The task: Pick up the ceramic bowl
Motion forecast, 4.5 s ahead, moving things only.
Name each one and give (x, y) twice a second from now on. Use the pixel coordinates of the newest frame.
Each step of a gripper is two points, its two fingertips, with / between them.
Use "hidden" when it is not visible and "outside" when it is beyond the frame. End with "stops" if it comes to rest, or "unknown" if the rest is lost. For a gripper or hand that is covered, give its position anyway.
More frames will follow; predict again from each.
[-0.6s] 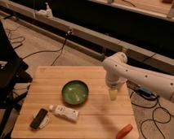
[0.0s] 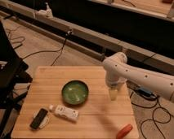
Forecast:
green ceramic bowl: (75, 92) (75, 92) (75, 92) (75, 92) (75, 92) (75, 92) (75, 92) (75, 93) (78, 90) (83, 82)
robot's right gripper: (113, 101)/(109, 86) (113, 101)/(109, 86) (113, 101)/(109, 86) (113, 100)/(108, 85) (103, 96)/(97, 81) (94, 99)/(85, 84) (90, 110)/(80, 96) (86, 111)/(79, 100) (85, 102)/(84, 100) (89, 89)/(88, 88)

